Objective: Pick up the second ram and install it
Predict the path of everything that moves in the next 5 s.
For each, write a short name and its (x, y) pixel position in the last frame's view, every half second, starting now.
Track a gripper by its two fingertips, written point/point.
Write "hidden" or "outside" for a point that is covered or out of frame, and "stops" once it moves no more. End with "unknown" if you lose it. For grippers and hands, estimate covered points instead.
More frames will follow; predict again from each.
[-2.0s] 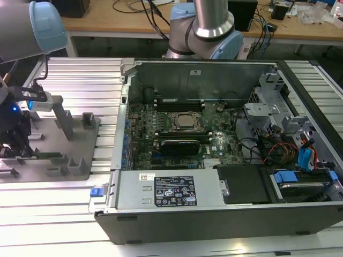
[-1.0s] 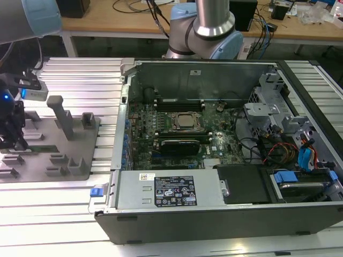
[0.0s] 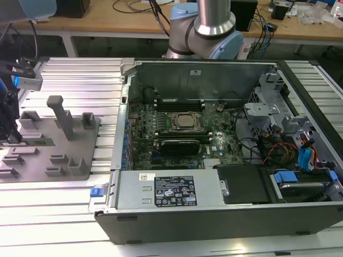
green RAM stick: (22, 142) (20, 139) (17, 136) (14, 132) (11, 128) (9, 125) (8, 124) (6, 122) (5, 121) (5, 120) (3, 117)
gripper: (18, 150)/(18, 150) (15, 146)/(15, 146) (13, 144)/(13, 144) (11, 141)/(11, 141) (6, 135)/(6, 135) (5, 134)/(5, 134) (4, 132)/(4, 132) (2, 129)/(2, 129) (1, 128)/(1, 128) (1, 128)/(1, 128) outside

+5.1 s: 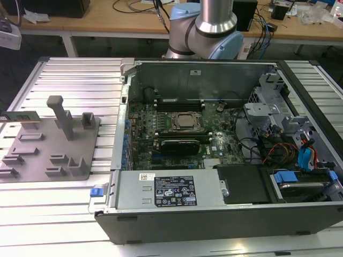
green RAM stick: (3, 117) (1, 113) (0, 108) (0, 102) (0, 96) (0, 91) (0, 87) (0, 86) (0, 86) (5, 86) (14, 86)
gripper: outside outside outside outside outside outside outside outside outside outside (7, 95)/(7, 95)

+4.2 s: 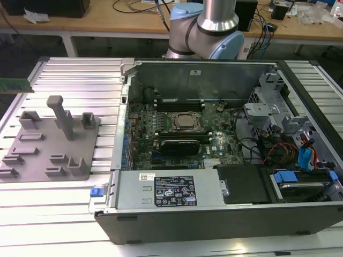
green RAM stick: (0, 86) (9, 86) (17, 86) (26, 86) (36, 86) (48, 86) (59, 86) (70, 86) (80, 86) (94, 86) (109, 87)
gripper: outside (1, 95)/(1, 95) (12, 94)/(12, 94) (24, 94)/(24, 94) (33, 94)/(33, 94) (45, 94)/(45, 94) (53, 94)/(53, 94) (65, 94)/(65, 94) (76, 94)/(76, 94) (88, 94)/(88, 94) (106, 94)/(106, 94)

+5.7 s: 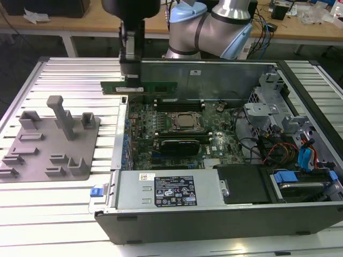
green RAM stick: (139, 88) (157, 89) (177, 90) (197, 91) (199, 97) (198, 100) (197, 101) (196, 99) (194, 98) stops
gripper: (132, 95)/(132, 95) (147, 96)/(147, 96) (170, 96)/(170, 96) (190, 98)/(190, 98) (193, 104)/(193, 104) (193, 107)/(193, 107) (191, 107)/(191, 107) (190, 105)/(190, 105) (189, 104)/(189, 104) stops

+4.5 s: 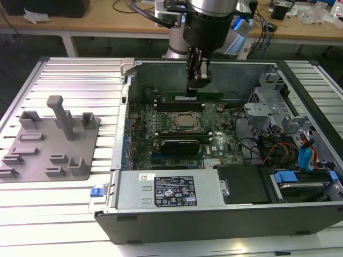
green RAM stick: (193, 97) (192, 99) (192, 101) (191, 102) (191, 103) (191, 104) (191, 104) (189, 107) (188, 110) (186, 113) (186, 116)
gripper: (188, 103)/(188, 103) (186, 103)/(186, 103) (185, 108)/(185, 108) (185, 108)/(185, 108) (185, 109)/(185, 109) (185, 109)/(185, 109) (185, 109)/(185, 109) (185, 111)/(185, 111) (184, 114)/(184, 114) (180, 118)/(180, 118) (180, 121)/(180, 121)

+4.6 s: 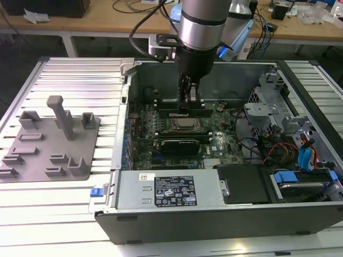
green RAM stick: (186, 114) (186, 116) (186, 119) (186, 121) (186, 123) (186, 125) (185, 126) stops
gripper: (180, 119)/(180, 119) (180, 122)/(180, 122) (179, 125)/(179, 125) (180, 127)/(180, 127) (180, 128)/(180, 128) (180, 130)/(180, 130) (180, 131)/(180, 131) stops

